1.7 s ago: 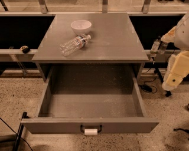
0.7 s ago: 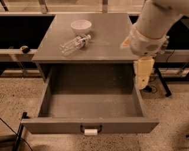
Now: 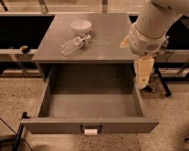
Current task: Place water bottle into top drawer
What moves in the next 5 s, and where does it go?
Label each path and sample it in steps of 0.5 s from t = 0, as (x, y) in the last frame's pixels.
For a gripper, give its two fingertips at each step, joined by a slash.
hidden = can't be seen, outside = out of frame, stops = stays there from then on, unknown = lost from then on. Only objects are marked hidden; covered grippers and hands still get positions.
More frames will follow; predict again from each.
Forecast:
robot gripper: (120, 46)/(141, 88) (113, 38)/(136, 78) (106, 30)/(130, 68) (99, 23)/(122, 61) (91, 19)/(109, 57) (83, 15)/(97, 54) (76, 19)/(88, 51) (72, 24)/(82, 50) (70, 29)/(79, 50) (67, 35)/(74, 50) (66, 38)/(73, 51)

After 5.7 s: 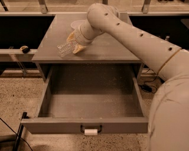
clear plastic water bottle: (74, 46) (85, 49) (88, 55) (88, 63) (88, 66) (92, 85) (93, 99) (93, 98) (92, 98) (91, 97) (90, 96)
robot gripper: (67, 40)/(74, 53) (79, 43)/(85, 56) (83, 49)/(89, 62) (83, 56)/(90, 70) (83, 59)/(91, 72) (86, 80)/(92, 91) (87, 94)/(92, 105) (87, 94)/(91, 104) (87, 93)/(90, 103) (86, 92)/(88, 102) (85, 91)/(87, 101)

